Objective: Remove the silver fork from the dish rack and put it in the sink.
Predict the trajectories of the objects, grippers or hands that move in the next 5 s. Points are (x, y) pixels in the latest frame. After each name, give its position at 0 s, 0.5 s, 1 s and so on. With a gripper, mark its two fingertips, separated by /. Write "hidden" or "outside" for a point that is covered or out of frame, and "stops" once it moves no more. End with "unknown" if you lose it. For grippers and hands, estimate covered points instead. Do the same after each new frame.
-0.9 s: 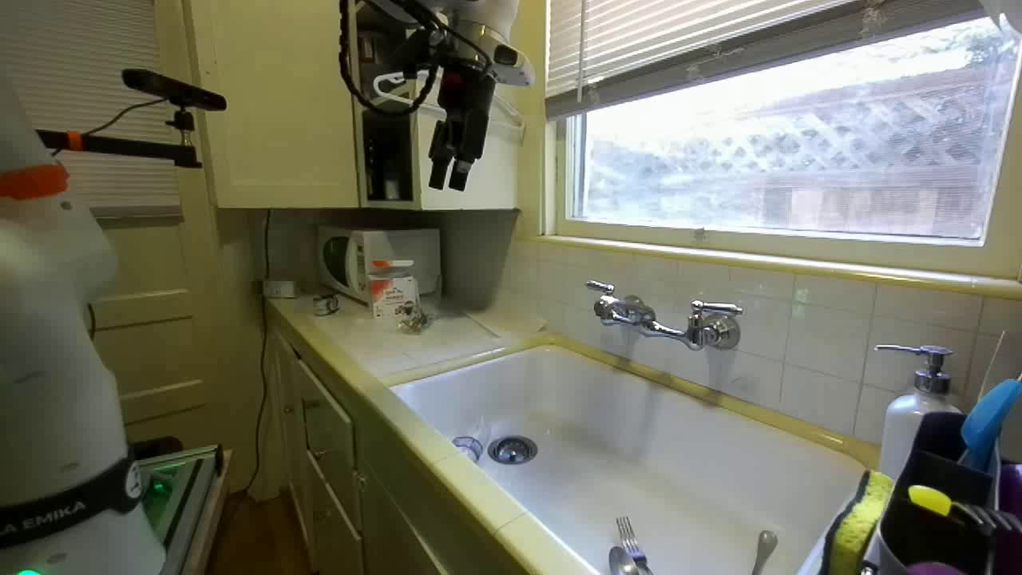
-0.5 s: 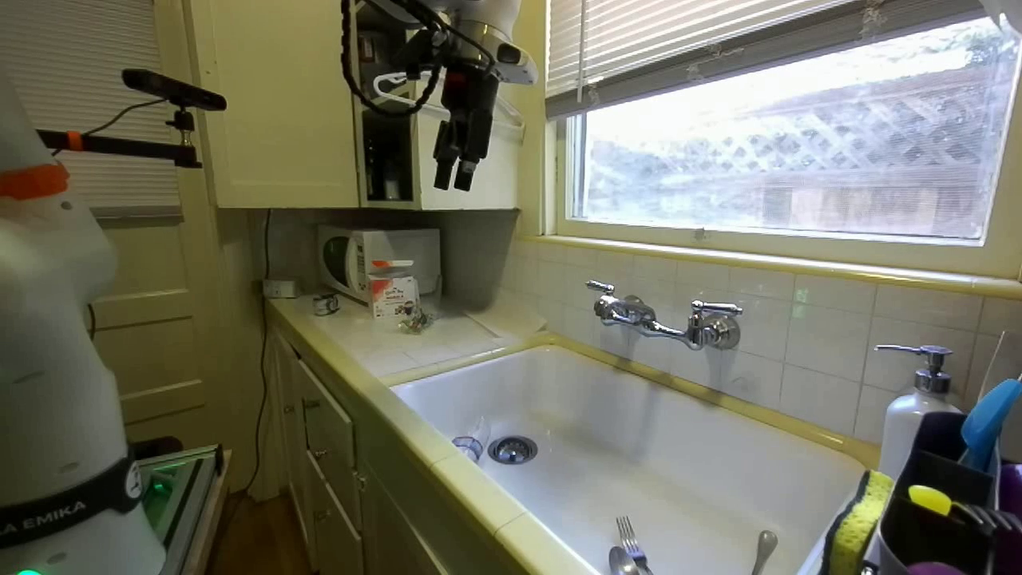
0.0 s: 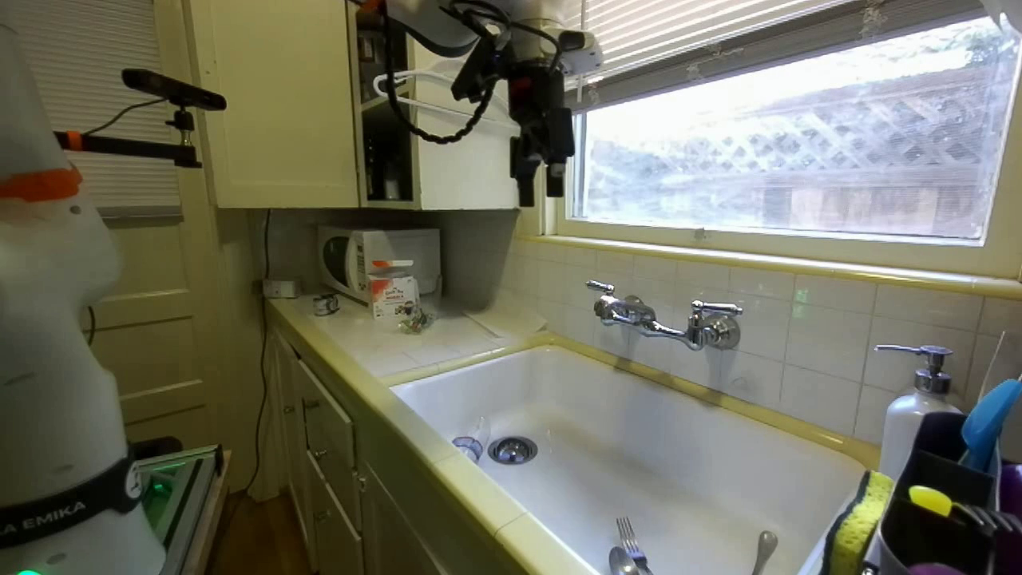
gripper: (558, 198)/(530, 208) (678, 220)/(651, 227) (715, 229)/(693, 237) (782, 259)/(718, 267) (900, 367)/(771, 341) (892, 357)/(766, 333) (932, 355)/(790, 336) (909, 339)/(770, 333) (864, 448)/(727, 436) (871, 442)/(744, 446) (979, 435)/(843, 455)

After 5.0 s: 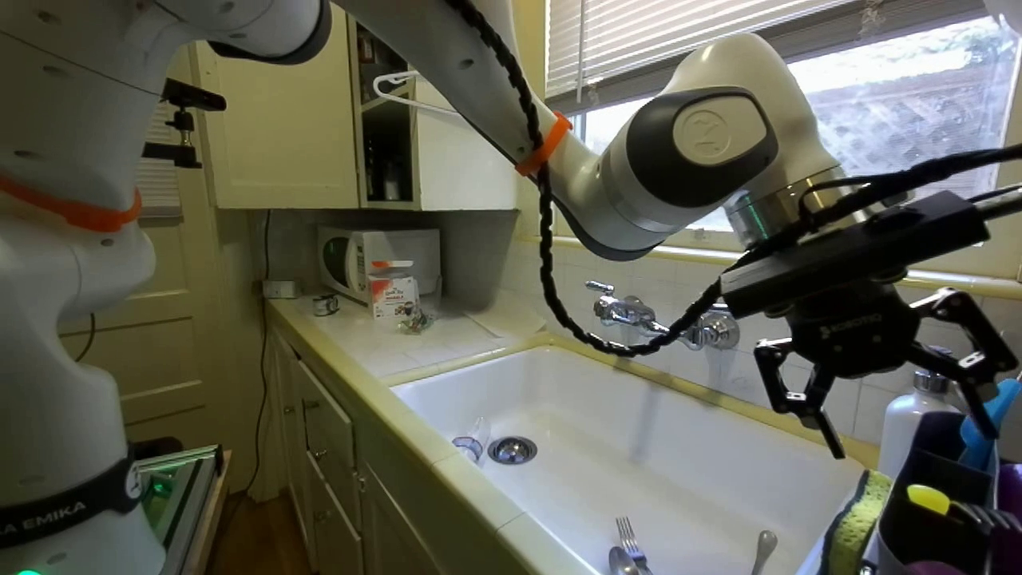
silver fork: (981, 521) (981, 521) (981, 521) (981, 521) (981, 517) (986, 484) (964, 381) (896, 287) (731, 379) (612, 462) (590, 521)
yellow plastic spoon: (952, 510) (952, 510) (952, 510) (952, 510) (950, 505) (939, 469) (850, 463) (637, 567) (606, 565) (589, 564) (590, 564)
gripper: (979, 435)/(843, 455) outside/(944, 462) outside/(978, 522) outside/(957, 531) outside/(986, 542) outside (1012, 329)/(1002, 332) (911, 224)/(904, 228) (735, 347)/(730, 348) (626, 456)/(622, 456) (603, 525)/(599, 524)

